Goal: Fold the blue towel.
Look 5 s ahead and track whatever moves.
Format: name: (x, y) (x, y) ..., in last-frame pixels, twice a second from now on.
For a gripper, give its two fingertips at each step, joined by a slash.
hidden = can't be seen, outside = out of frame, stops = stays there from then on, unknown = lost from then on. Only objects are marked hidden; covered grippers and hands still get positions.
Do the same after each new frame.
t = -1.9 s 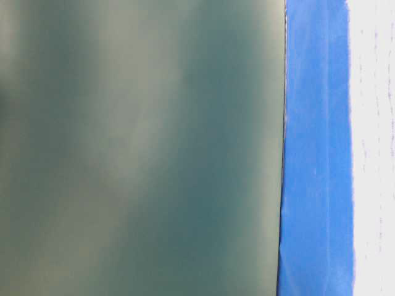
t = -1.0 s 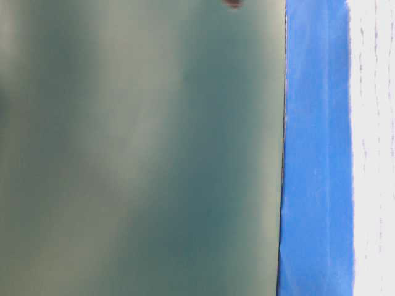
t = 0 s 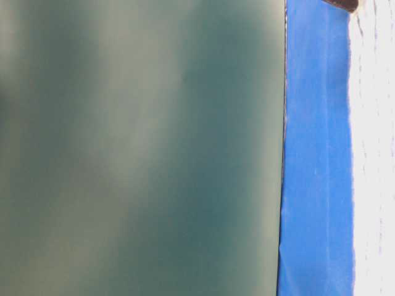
white towel with blue stripes: (374, 148) (373, 148) (357, 157) (352, 153) hidden hidden hidden hidden hidden hidden hidden
right gripper: (352, 10)/(354, 9) (348, 8)/(350, 7) (320, 1)/(320, 1) outside outside outside outside outside outside outside outside

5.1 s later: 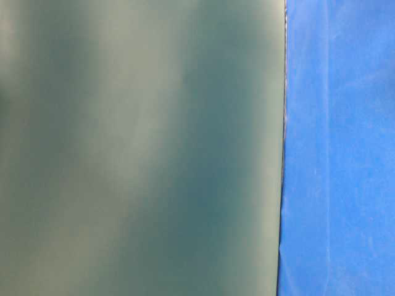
white towel with blue stripes: hidden hidden (351, 153) (338, 144) (321, 133) (312, 76) (306, 25) (308, 23) (327, 37) (347, 62) (352, 87)
right gripper: outside outside outside outside outside (211, 37)/(214, 36) (211, 59)/(214, 59) outside outside (250, 71)/(252, 71) (261, 104)/(263, 105)

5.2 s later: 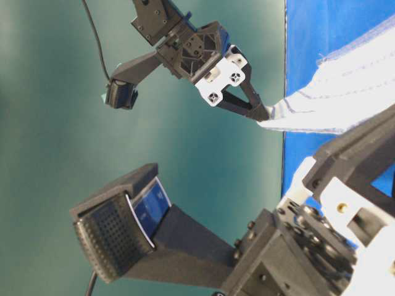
white towel with blue stripes: (354, 97) (361, 101) (361, 101) (361, 101) (361, 101) (361, 101) (361, 101) (360, 101) (358, 101) stops
left gripper: outside (394, 129)/(394, 173) (304, 189)/(330, 216) (256, 202)/(272, 215) (248, 187)/(255, 190) (300, 160)/(305, 163) (330, 149)/(335, 151) (328, 150)/(332, 152) (326, 155)/(330, 157) (329, 155)/(333, 159) (331, 156)/(336, 160)
right gripper: (265, 118)/(267, 118) (253, 120)/(250, 123) (218, 70)/(212, 75) (219, 36)/(212, 43) (237, 31)/(232, 36) (289, 53)/(286, 56) (327, 65)/(324, 68) (334, 68)/(332, 71) (333, 65)/(331, 68) (334, 57)/(331, 59) (334, 49)/(332, 51)

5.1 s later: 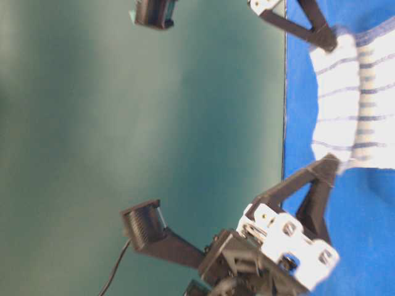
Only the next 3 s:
white towel with blue stripes: (357, 97) (377, 92) (393, 88) stops
left gripper: (331, 157)/(336, 160) outside outside outside outside (272, 232)/(295, 277) outside

